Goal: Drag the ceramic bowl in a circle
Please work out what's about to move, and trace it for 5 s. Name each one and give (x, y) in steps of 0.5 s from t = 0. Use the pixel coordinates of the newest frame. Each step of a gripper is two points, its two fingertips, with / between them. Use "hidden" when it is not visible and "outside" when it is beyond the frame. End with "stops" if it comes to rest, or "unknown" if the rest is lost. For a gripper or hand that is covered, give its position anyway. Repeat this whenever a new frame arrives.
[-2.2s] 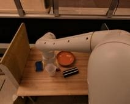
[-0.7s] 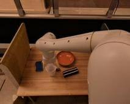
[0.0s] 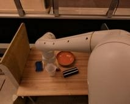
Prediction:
orange ceramic bowl: (66, 58) (66, 58) (66, 58) (66, 58) (66, 58) (66, 58) (66, 58) (66, 59) (66, 59) (69, 59) (74, 59)
robot's right gripper: (45, 68)/(58, 67) (40, 61)/(53, 57) (44, 55)/(56, 51) (54, 56)/(66, 53) (56, 58)/(66, 58) (56, 59)/(66, 58) (54, 61)/(64, 60) (55, 64)/(64, 63) (58, 65)/(63, 64) (62, 61)/(63, 61) (63, 58)/(64, 58)

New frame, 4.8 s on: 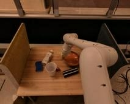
orange ceramic bowl: (72, 59) (77, 60) (75, 56) (73, 57) (70, 59) (68, 61) (73, 60) (72, 58) (65, 56) (65, 57) (71, 59)
robot's right gripper: (63, 59)/(63, 59) (67, 60)/(68, 60) (66, 56)/(67, 56) (60, 54)/(61, 54) (54, 55)/(55, 55) (59, 61)/(60, 61) (66, 61)/(67, 61) (63, 58)/(64, 57) (55, 54)/(56, 54) (55, 60)/(55, 60) (63, 63)/(64, 63)

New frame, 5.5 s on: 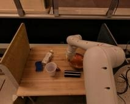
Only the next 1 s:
orange ceramic bowl: (77, 61) (70, 55) (64, 56)
robot's right gripper: (68, 61)/(69, 61) (62, 56)/(62, 56) (53, 58)/(57, 58)

